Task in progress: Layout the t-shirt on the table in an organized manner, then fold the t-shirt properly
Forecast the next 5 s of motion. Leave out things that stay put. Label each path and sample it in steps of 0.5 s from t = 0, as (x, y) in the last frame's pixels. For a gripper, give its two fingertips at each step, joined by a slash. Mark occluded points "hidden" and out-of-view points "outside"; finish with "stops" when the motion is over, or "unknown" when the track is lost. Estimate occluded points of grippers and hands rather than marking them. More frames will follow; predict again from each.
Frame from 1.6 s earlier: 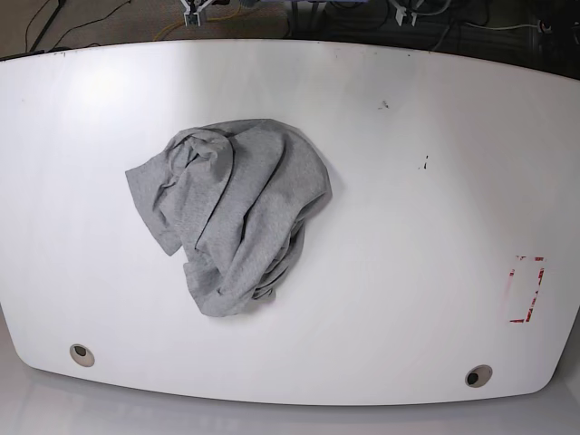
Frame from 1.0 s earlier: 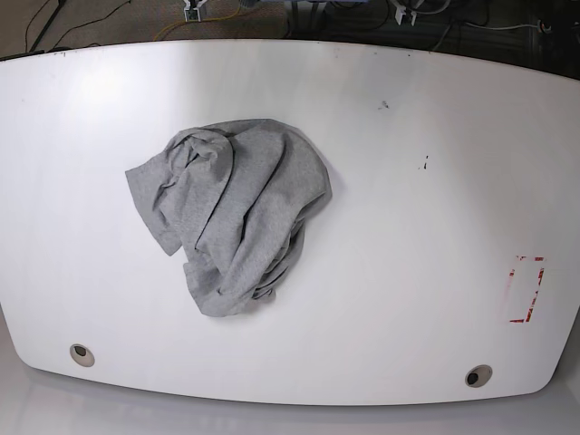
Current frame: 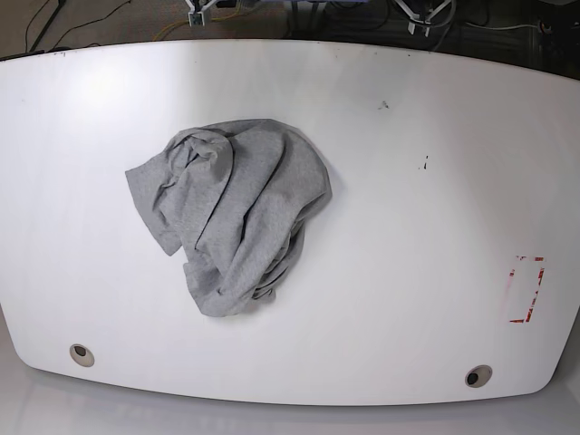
robot's left gripper: (405, 18)/(405, 18) (407, 16)/(407, 16) (410, 9)/(410, 8) outside outside outside (464, 18)/(464, 18) (465, 73)/(464, 73) (462, 131)/(448, 128) (418, 159)/(404, 154) (410, 164)/(396, 158)
robot's right gripper: (231, 9)/(225, 9) (228, 3)/(222, 2) outside outside outside outside (189, 6)/(181, 8) (185, 58)/(177, 59) (186, 113)/(171, 115) (166, 171)/(139, 173) (144, 197)/(121, 194)

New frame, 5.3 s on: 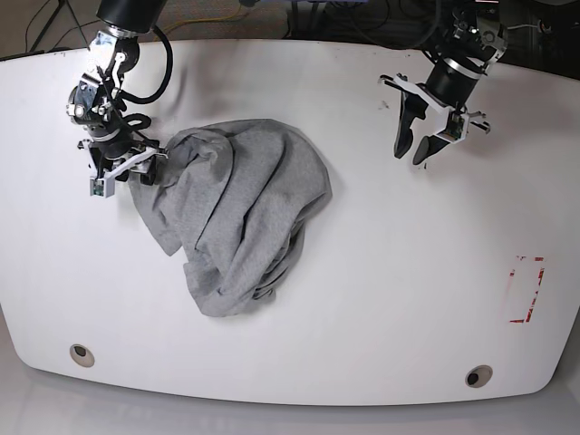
grey t-shirt: (232, 206) (233, 206) (233, 206) (234, 205) (233, 204) (231, 202) (233, 203) (234, 203) (234, 202) (243, 201) (248, 202)
robot's left gripper: (414, 163)/(400, 157) (414, 164)/(399, 158) (415, 177)/(400, 171) (398, 219)/(371, 207) (359, 213)/(336, 202) (338, 247)/(315, 239) (314, 256)/(292, 249) (308, 263)/(290, 258) (295, 255)/(294, 255) (314, 257)/(313, 256) (366, 270)/(366, 270)
robot's right gripper: (150, 186)/(129, 182) (160, 190)/(140, 186) (151, 188)/(150, 188) (150, 178)/(149, 178) (145, 178)/(144, 178) (143, 174)/(142, 174) (155, 176)/(154, 176) (161, 176)/(159, 176) (161, 177)/(159, 177) (156, 188)/(155, 188) (148, 216)/(147, 216)

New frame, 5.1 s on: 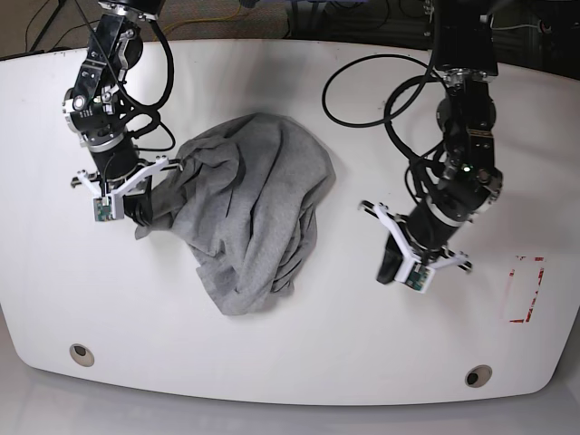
grey t-shirt: (249, 203) (231, 210) (234, 210) (234, 210) (230, 209) (245, 216) (278, 234) (333, 287) (458, 357) (450, 357) (381, 353)
robot's left gripper: (382, 285)/(382, 284) (386, 268)/(385, 267) (332, 245)/(309, 238) (309, 250)/(283, 243) (278, 248)/(269, 246) (286, 261)/(285, 260) (332, 283)/(330, 282) (412, 357)/(410, 357) (451, 412)/(449, 412) outside outside
robot's right gripper: (146, 225)/(144, 226) (143, 226)/(142, 226) (154, 222)/(152, 222) (154, 221)/(153, 221) (155, 221)/(153, 221) (152, 221)/(151, 221) (150, 230)/(149, 230) (126, 287)/(125, 287) (107, 363)/(106, 363) (117, 356)/(116, 356) (122, 341)/(122, 342)

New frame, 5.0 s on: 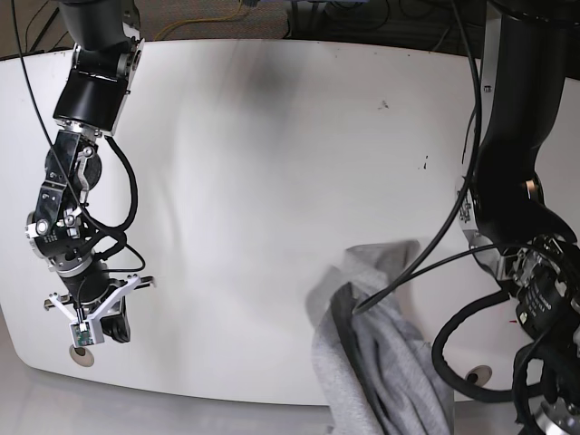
grey t-shirt: (381, 353) (313, 335) (304, 251) (310, 227) (310, 227) (310, 227) (310, 227) (310, 227) (312, 227) (301, 222) (290, 217)
robot's left gripper: outside outside (407, 382)/(406, 381) (418, 307)/(387, 288) (465, 269)/(429, 252) (519, 260)/(483, 249) (536, 253)/(501, 247) (534, 247)/(499, 240) (534, 247)/(499, 240) (518, 230)/(486, 227) (465, 242)/(437, 243)
robot's right gripper: (122, 341)/(122, 342) (120, 329)/(119, 329) (123, 310)/(122, 310) (130, 290)/(129, 290) (165, 269)/(151, 270) (205, 241)/(162, 242) (211, 239)/(172, 237) (220, 253)/(183, 248) (217, 244)/(215, 244) (193, 225)/(192, 225) (192, 225)/(191, 225)

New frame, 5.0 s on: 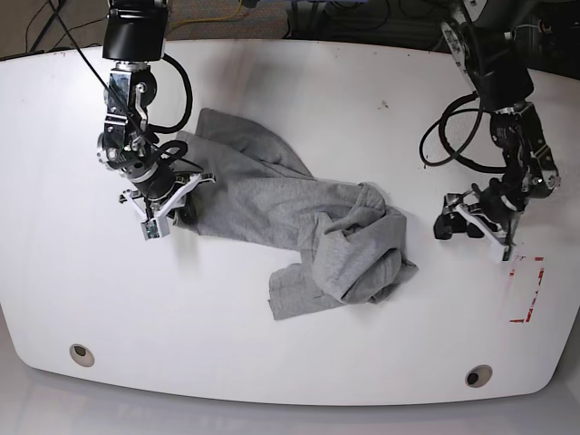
grey t-shirt: (290, 217) (290, 217) (288, 217) (288, 217) (288, 217) (289, 217) (289, 217) (283, 224) (277, 231) (285, 295) (319, 363)
robot's left gripper: (469, 241)/(441, 242) (428, 264)/(401, 265) (405, 281)/(375, 276) (402, 295)/(370, 285) (382, 289)/(352, 280) (367, 288)/(344, 283) (347, 286)/(344, 285) (360, 291)/(359, 291) (428, 335)/(427, 334) (495, 403)/(493, 403) outside
robot's right gripper: (191, 225)/(190, 225) (192, 225)/(191, 225) (192, 225)/(191, 225) (193, 225)/(192, 225) (194, 225)/(192, 225) (194, 225)/(193, 225) (193, 225)/(192, 225) (192, 229)/(191, 229) (154, 272)/(152, 272) (112, 349)/(110, 350) outside

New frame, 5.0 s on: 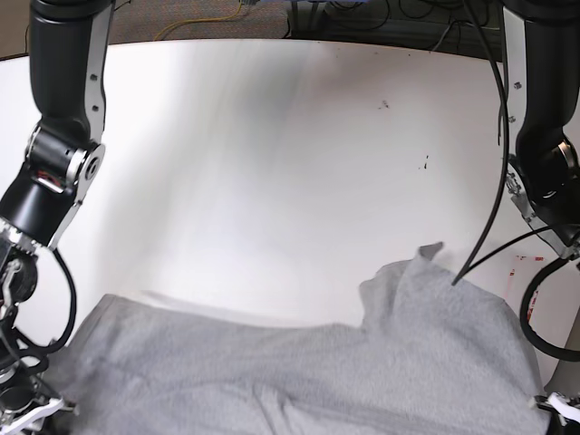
grey t-shirt: (322, 367) (362, 381) (299, 326) (295, 215) (298, 198) (300, 188) stops
robot's left gripper: outside outside (536, 387)/(535, 387) (517, 250)/(516, 250) (518, 193)/(517, 192) (529, 177)/(499, 172) (538, 179)/(505, 172) outside/(550, 185) outside/(577, 185) outside outside
robot's right gripper: outside outside (66, 330)/(64, 330) (124, 211)/(122, 211) (133, 170)/(131, 170) (151, 157)/(115, 161) (157, 167)/(114, 175) (178, 210)/(134, 221) (258, 242)/(218, 260) (317, 252)/(282, 277) (333, 252)/(301, 276)

